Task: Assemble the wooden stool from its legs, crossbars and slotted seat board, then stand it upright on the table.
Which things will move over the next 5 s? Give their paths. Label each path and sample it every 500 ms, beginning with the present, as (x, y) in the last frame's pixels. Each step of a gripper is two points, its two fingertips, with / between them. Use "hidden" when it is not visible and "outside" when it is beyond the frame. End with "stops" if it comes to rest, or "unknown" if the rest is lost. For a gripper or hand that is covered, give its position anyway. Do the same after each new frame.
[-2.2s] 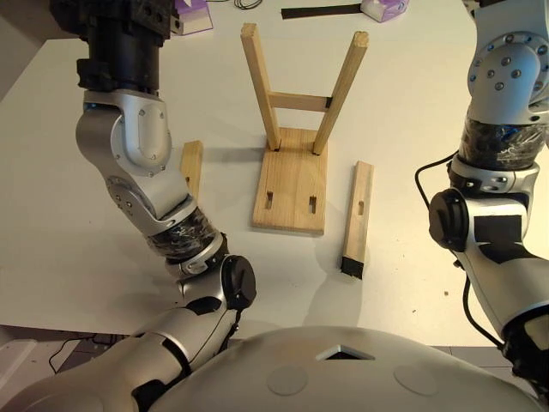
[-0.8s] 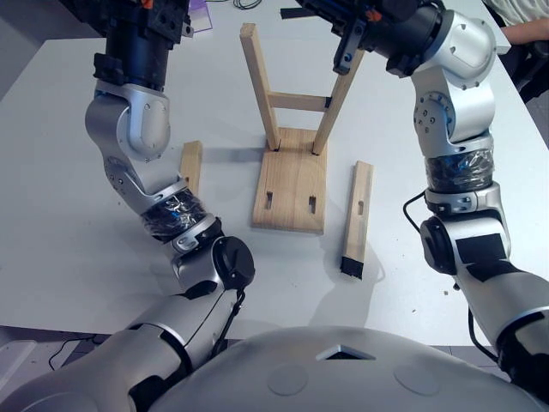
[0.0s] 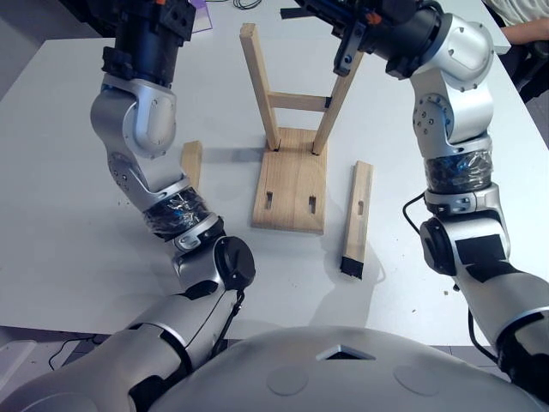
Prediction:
wooden crossbar with black taped ends: hidden hidden hidden hidden (175, 90) (170, 150) (172, 159) (185, 173) (201, 183) (197, 182) (197, 175)
wooden leg with black taped end: (187, 195) (187, 195) hidden hidden (187, 195) (187, 195) (189, 196) (199, 204) (213, 212) (211, 210) (208, 204)
left gripper: outside outside outside outside (176, 63)/(186, 80) (177, 134)/(183, 148) (181, 144)/(185, 158) (196, 158)/(199, 173) (212, 171)/(215, 185) (207, 170)/(209, 185) (208, 165)/(208, 179)
right gripper: outside outside outside outside outside outside outside outside outside (442, 3)/(457, 3) (430, 17)/(444, 17)

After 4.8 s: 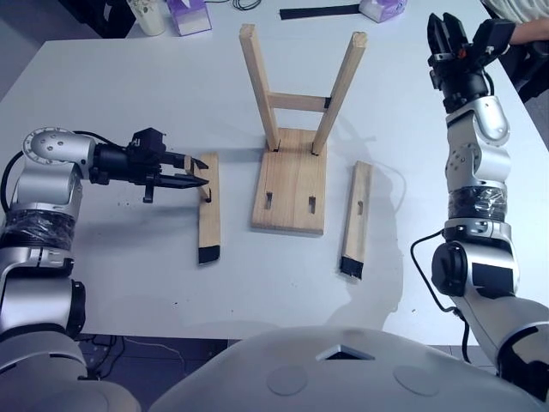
wooden crossbar with black taped ends: (198, 179) (195, 171) (197, 163) (192, 160) (187, 157) stops
wooden leg with black taped end: (209, 208) (205, 199) (208, 192) (208, 188) (207, 183) stops
left gripper: (209, 167)/(209, 182) (205, 161)/(206, 175) (208, 152)/(208, 166) (208, 148)/(212, 165) (184, 122)/(197, 142) (169, 88)/(190, 101) (142, 64)/(167, 60) (135, 69)/(159, 62) (149, 107)/(173, 99) (195, 197)/(220, 191) (199, 200)/(221, 194)
right gripper: (431, 13)/(445, 13) (428, 24)/(442, 24) (421, 32)/(434, 32) (425, 52)/(437, 52) (431, 67)/(443, 68) (433, 72)/(445, 73) (422, 71)/(434, 72) (420, 68)/(432, 69) (421, 71)/(433, 72) (427, 85)/(440, 85) (413, 88)/(426, 87)

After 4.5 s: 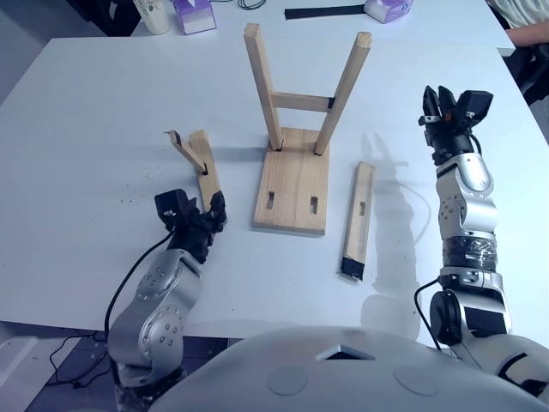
wooden crossbar with black taped ends: (188, 153) (188, 153) (188, 153) (178, 133) (154, 83) hidden hidden hidden (172, 27) (197, 63) (211, 77)
wooden leg with black taped end: (208, 180) (208, 180) (208, 180) (199, 161) (177, 112) hidden hidden (298, 27) (297, 41) (300, 56) (308, 67)
left gripper: (195, 197)/(220, 191) (199, 200)/(221, 194) (203, 203)/(223, 198) (193, 189)/(211, 185) (160, 150)/(179, 148) outside outside (293, 41)/(315, 67) (293, 79)/(310, 111) (285, 113)/(297, 145) (288, 122)/(298, 153)
right gripper: (427, 85)/(440, 85) (413, 88)/(426, 87) (399, 90)/(412, 89) (412, 82)/(422, 81) (463, 58)/(468, 58) outside outside outside outside outside outside

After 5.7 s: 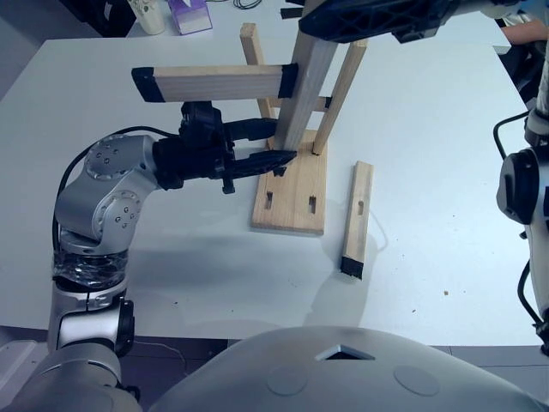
slotted wooden stool seat with two fitted legs: (297, 148) (297, 148) (297, 148) (297, 148) (296, 147) (294, 144) (293, 134) stops
wooden crossbar with black taped ends: (215, 83) (235, 40) (289, 100) (291, 152) (287, 167) (282, 171) (293, 158) (297, 154) stops
wooden leg with black taped end: (309, 74) (315, 51) (353, 95) (348, 147) (346, 161) (339, 166) (347, 149) (351, 144) stops
wooden leg with black taped end: (358, 220) (358, 220) (358, 220) (358, 220) (358, 220) (358, 220) (358, 220) (358, 220) (358, 220) (362, 208) (368, 201)
left gripper: (287, 124)/(298, 154) (279, 108)/(293, 143) (199, 106)/(221, 113) (148, 93)/(170, 82) (151, 107)/(173, 95) (167, 124)/(188, 113) (169, 135)/(188, 124) (152, 144)/(171, 131) (157, 177)/(176, 162) (158, 187)/(178, 171) (157, 184)/(178, 168)
right gripper: (287, 0)/(299, 26) (324, 0)/(330, 2) (343, 59)/(341, 84) (335, 121)/(333, 145) (331, 137)/(330, 162) (324, 146)/(321, 172) (340, 122)/(334, 150) (363, 163)/(358, 196) (327, 214)/(335, 252) (336, 215)/(349, 251) (370, 189)/(367, 218)

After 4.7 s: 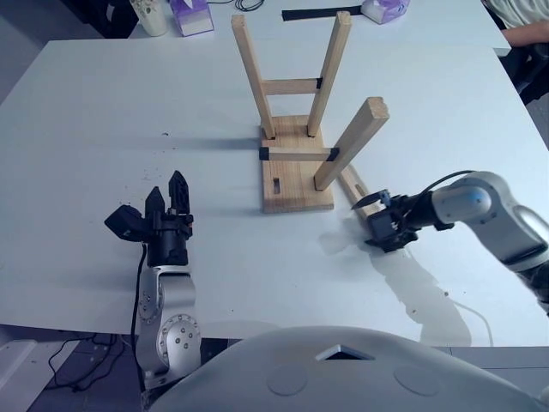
wooden leg with black taped end: (365, 201) (370, 201) (374, 196) (387, 171) (400, 146) hidden (422, 3) (381, 14) (354, 27) (351, 35) (343, 42)
left gripper: (156, 186)/(177, 170) (158, 182)/(178, 166) (134, 177)/(148, 158) (121, 164)/(134, 143) (109, 152)/(119, 128) outside outside outside outside outside outside
right gripper: (352, 209)/(364, 242) (382, 176)/(369, 201) (395, 187)/(370, 201) (404, 177)/(382, 183) (413, 167)/(394, 166) outside outside (353, 0)/(338, 17) (358, 6)/(343, 41) (360, 20)/(347, 65) (360, 35)/(349, 80)

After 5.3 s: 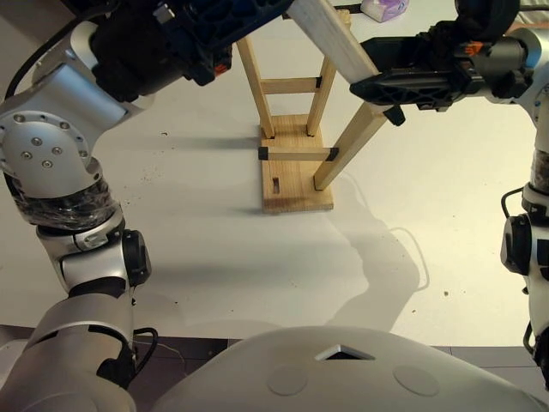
slotted wooden stool seat with two fitted legs: (293, 131) (293, 131) (293, 131) (293, 131) (293, 131) (293, 133) (296, 145) (294, 156) (291, 148) (289, 140) (287, 136)
wooden crossbar with black taped ends: (298, 154) (298, 154) (298, 154) (298, 154) (298, 154) (300, 158) (305, 174) (296, 188) (302, 177) (307, 166) (311, 159)
wooden leg with black taped end: (351, 143) (351, 143) (351, 143) (351, 143) (351, 143) (353, 146) (362, 161) (356, 179) (357, 163) (359, 146) (360, 136)
wooden leg with black taped end: (339, 46) (313, 20) (159, 38) (197, 116) (227, 144) (232, 156) (239, 172) (240, 177) (249, 172) (258, 166) (263, 163)
left gripper: (280, 0)/(302, 0) outside (129, 0)/(152, 6) (204, 97)/(219, 114) (236, 128)/(248, 147) (245, 141)/(253, 165) (257, 160)/(260, 186) (259, 168)/(260, 193) (265, 161)/(270, 185) (271, 154)/(280, 176) (274, 150)/(286, 171)
right gripper: (359, 45)/(350, 88) (354, 24)/(360, 58) outside outside outside outside outside (390, 9)/(402, 9) (353, 53)/(358, 54) (317, 96)/(315, 100) (295, 123)/(288, 127)

